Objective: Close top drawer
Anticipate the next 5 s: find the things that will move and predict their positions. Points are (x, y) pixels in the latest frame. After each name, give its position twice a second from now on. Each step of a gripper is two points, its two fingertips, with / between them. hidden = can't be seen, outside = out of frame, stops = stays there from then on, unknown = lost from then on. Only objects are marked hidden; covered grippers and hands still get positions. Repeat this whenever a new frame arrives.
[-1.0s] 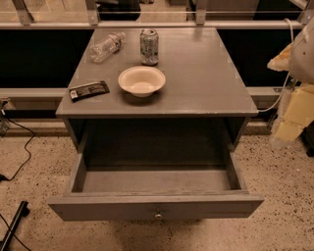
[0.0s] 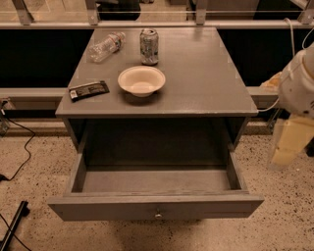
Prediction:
gray wooden drawer: (156, 173) (156, 173) (156, 173) (156, 173) (156, 173) (156, 173) (156, 168) (156, 164) (156, 164) (156, 160) (156, 152)
robot gripper: (275, 167)/(261, 86) (267, 185)/(256, 142) (263, 190)/(257, 182) (254, 200)/(249, 191) (240, 225)/(235, 215) (226, 236)/(221, 224) (210, 226)/(205, 215) (199, 214)/(195, 205) (197, 209)/(193, 202) (193, 198)/(189, 192) (188, 186)/(184, 179)

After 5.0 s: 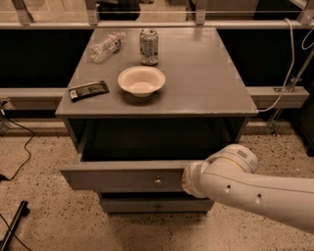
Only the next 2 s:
gray wooden drawer: (156, 152) (156, 144) (156, 137) stops
robot gripper: (188, 186)/(184, 179) (185, 170)/(181, 165) (183, 159)/(179, 154) (181, 159)/(177, 155) (179, 161)/(175, 155)

